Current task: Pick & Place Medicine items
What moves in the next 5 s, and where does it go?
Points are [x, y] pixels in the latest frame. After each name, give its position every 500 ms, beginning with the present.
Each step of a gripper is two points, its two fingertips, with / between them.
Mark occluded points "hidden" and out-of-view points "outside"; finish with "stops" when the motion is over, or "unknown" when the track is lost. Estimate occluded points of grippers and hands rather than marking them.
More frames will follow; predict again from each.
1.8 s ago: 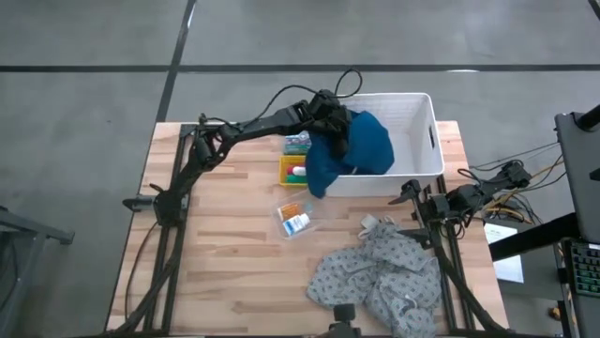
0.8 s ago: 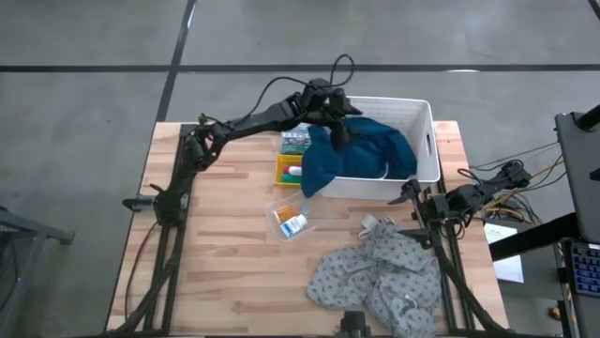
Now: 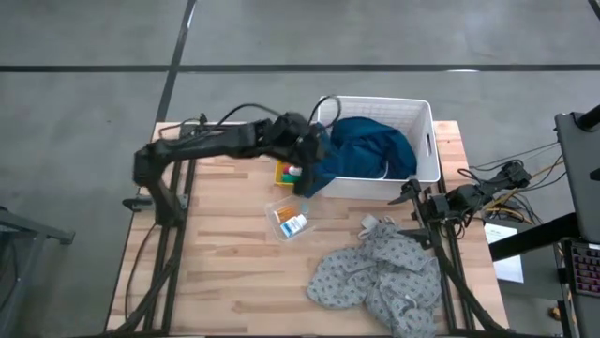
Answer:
robot's left gripper: [337, 155]/[334, 177] [308, 175]/[306, 196] [297, 159]/[304, 177] [298, 160]/[304, 176] [306, 166]/[310, 182] [308, 172]/[309, 177] [309, 174]/[309, 174] [305, 170]/[305, 170] [308, 159]/[308, 160] [342, 135]/[342, 135] [376, 122]/[376, 123]

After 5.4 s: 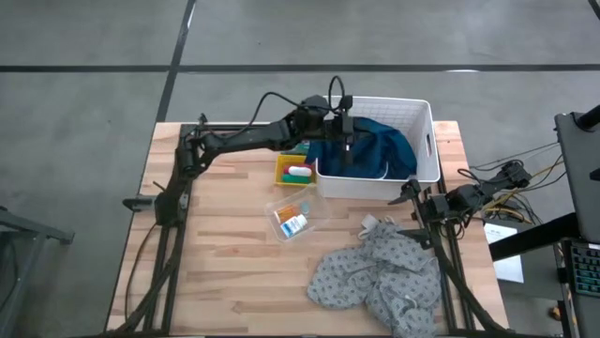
robot's left gripper: [376, 131]/[376, 131] [366, 138]/[366, 139] [365, 135]/[365, 150] [365, 132]/[365, 154] [359, 125]/[360, 147] [319, 133]/[322, 153] [303, 146]/[305, 165] [307, 146]/[310, 165] [309, 152]/[310, 162] [310, 156]/[310, 156] [311, 143]/[311, 143]

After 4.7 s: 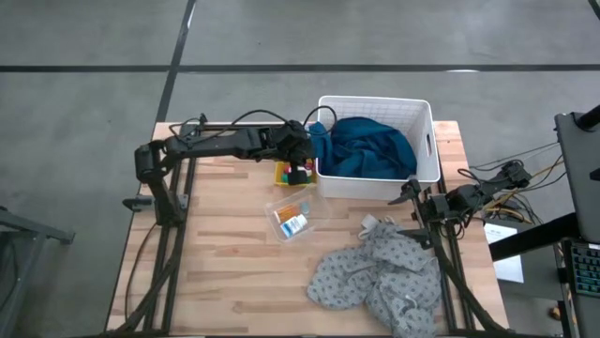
robot's left gripper: [311, 156]/[311, 156] [319, 134]/[319, 134] [343, 137]/[343, 137] [349, 149]/[349, 149] [350, 148]/[348, 164] [350, 144]/[348, 167] [340, 142]/[339, 165] [317, 152]/[314, 174] [279, 163]/[277, 186] [247, 174]/[247, 197] [230, 179]/[233, 202]

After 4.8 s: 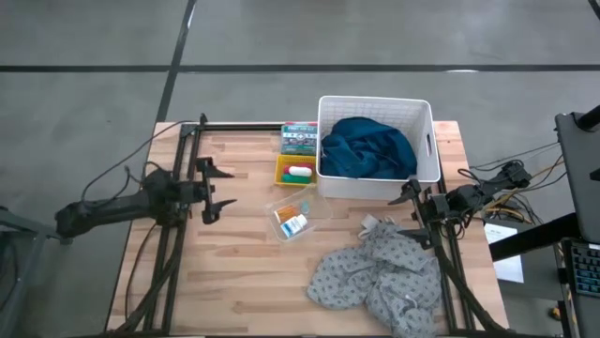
robot's right gripper: [397, 232]/[388, 205] [397, 232]/[388, 205] [397, 232]/[388, 205] [397, 232]/[388, 205] [397, 232]/[388, 205] [397, 232]/[388, 205] [399, 228]/[391, 201] [385, 236]/[376, 207] [354, 248]/[350, 218] [357, 283]/[351, 252] [371, 321]/[360, 289]

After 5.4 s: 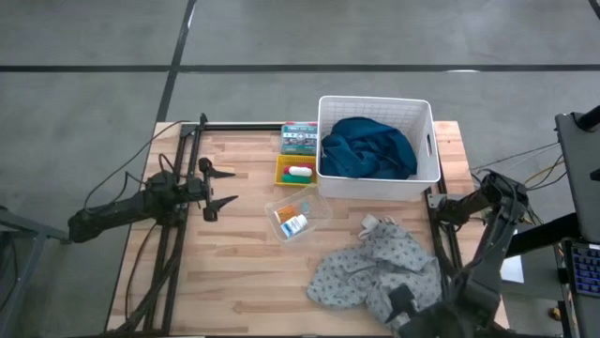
grey patterned hospital gown: [381, 276] [381, 276] [381, 274] [383, 257] [385, 245] [386, 238] [386, 238] [387, 237] [388, 234] [389, 231] [390, 227]
robot's right gripper: outside/[388, 325] outside/[392, 333] outside/[389, 322] [402, 310]/[390, 286] [402, 280]/[392, 258] [395, 286]/[388, 260] [400, 313]/[393, 283] [400, 288]/[394, 264] [402, 271]/[396, 249] [397, 260]/[391, 239] [399, 252]/[393, 232]

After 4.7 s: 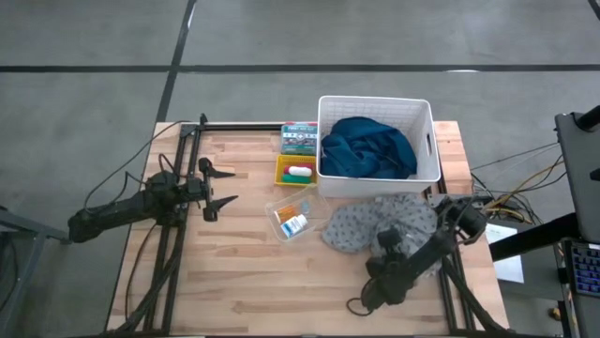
grey patterned hospital gown: [389, 230] [390, 225] [390, 225] [390, 225] [390, 225] [390, 224] [390, 225] [377, 234] [346, 256] [314, 277] [309, 275]
robot's right gripper: [398, 257]/[392, 237] [398, 252]/[391, 232] [394, 255]/[386, 235] [394, 255]/[386, 235] [396, 250]/[390, 235] [395, 245]/[393, 239] [395, 244]/[395, 242] [389, 255]/[389, 253] [375, 281]/[374, 278] [351, 297]/[350, 294] [348, 285]/[348, 282]

